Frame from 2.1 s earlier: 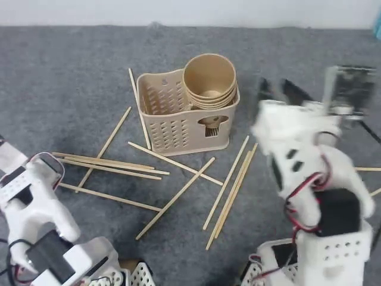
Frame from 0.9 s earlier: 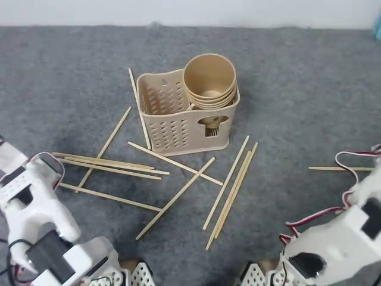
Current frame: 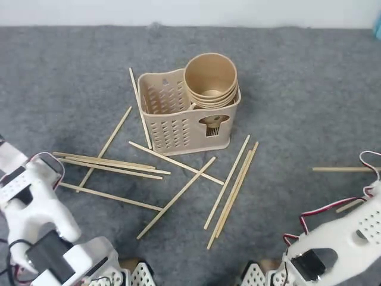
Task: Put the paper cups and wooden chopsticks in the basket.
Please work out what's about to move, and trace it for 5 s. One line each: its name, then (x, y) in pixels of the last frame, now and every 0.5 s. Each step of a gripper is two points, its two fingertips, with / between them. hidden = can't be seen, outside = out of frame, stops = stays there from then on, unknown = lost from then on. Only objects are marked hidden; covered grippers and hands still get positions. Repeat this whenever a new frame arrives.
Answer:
wooden chopstick: (361, 169) (367, 166) (363, 166) (353, 163) (340, 127) (277, 103) (213, 85) (181, 66) (169, 74) (161, 89) (156, 98)
right gripper: outside outside outside outside outside (309, 93)/(319, 95) (224, 67)/(235, 66) (178, 43)/(186, 41) (195, 53)/(209, 50) (228, 71)/(250, 67) (288, 94)/(313, 95)

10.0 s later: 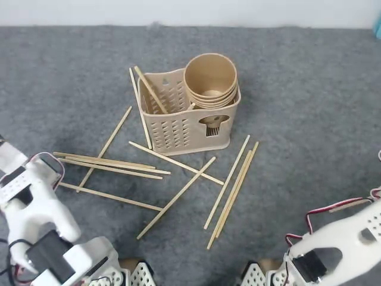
wooden chopstick: (376, 197) hidden hidden hidden (351, 170) (307, 119) (251, 65) (206, 46) (193, 67) (181, 87) (176, 95)
right gripper: outside outside outside outside outside (329, 93)/(335, 95) (268, 36)/(275, 38) (219, 20)/(230, 20) (206, 48)/(222, 43) (193, 76)/(214, 67) (220, 124)/(243, 117)

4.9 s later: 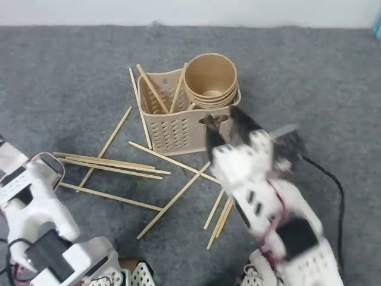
wooden chopstick: (140, 108) (140, 108) (140, 108) (140, 108) (140, 108) (140, 108) (137, 111) (132, 111) (102, 102) (98, 101) (95, 84)
left gripper: (39, 184)/(46, 178) (39, 184)/(46, 178) (44, 169)/(55, 162) (70, 138)/(83, 130) (97, 107)/(112, 98) (113, 93)/(130, 85) (120, 90)/(130, 85) (121, 85)/(126, 83) (87, 76)/(92, 73) (82, 69)/(88, 67) (73, 44)/(80, 41)
right gripper: (209, 116)/(232, 107) (266, 156)/(287, 159) (271, 173)/(286, 177) (269, 173)/(280, 175) (268, 174)/(274, 173) (267, 174)/(272, 173) stops

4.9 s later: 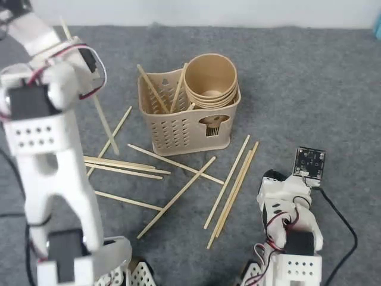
wooden chopstick: (92, 89) (107, 63) (128, 43) (129, 52) (146, 89) stops
wooden chopstick: (104, 149) (104, 149) (104, 149) (104, 149) (104, 149) (104, 149) (104, 149) (104, 149) (104, 149) (107, 140) (109, 132)
wooden chopstick: (104, 161) (104, 161) (104, 161) (104, 161) (104, 161) (104, 161) (104, 161) (104, 161) (104, 161) (102, 170) (101, 178)
wooden chopstick: (117, 166) (117, 166) (117, 166) (117, 166) (117, 166) (117, 166) (117, 166) (117, 166) (117, 166) (119, 179) (120, 192)
wooden chopstick: (110, 169) (110, 169) (110, 169) (110, 169) (110, 169) (110, 169) (110, 169) (110, 169) (110, 169) (109, 176) (108, 183)
left gripper: (71, 51)/(77, 48) (81, 17)/(88, 16) (99, 4)/(106, 2) (108, 27)/(115, 26) (115, 35)/(140, 30) (101, 63)/(123, 58) (88, 91)/(107, 86) (92, 108)/(110, 105) (110, 117)/(127, 116) (106, 107)/(119, 106) (102, 97)/(112, 96)

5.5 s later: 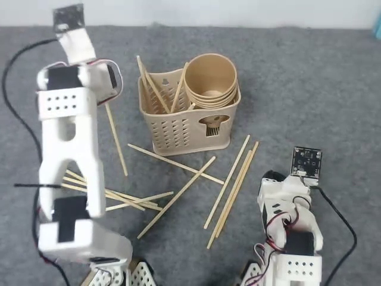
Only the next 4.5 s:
wooden chopstick: (112, 123) (108, 105) (103, 86) (75, 57) (121, 72) (163, 101) (178, 114) stops
left gripper: (99, 87)/(105, 85) (90, 77)/(96, 75) (81, 68)/(87, 65) (45, 51)/(54, 48) (99, 52)/(106, 50) (101, 66)/(119, 62) (64, 104)/(84, 95) (76, 129)/(93, 121) (83, 145)/(98, 136) (83, 145)/(98, 136)
right gripper: (267, 172)/(272, 171) (267, 172)/(272, 171) (267, 172)/(272, 171) (267, 172)/(272, 171) (267, 172)/(272, 171) (267, 172)/(272, 171) (268, 171)/(273, 170) (272, 165)/(276, 163) (255, 149)/(260, 148) (251, 146)/(257, 145)

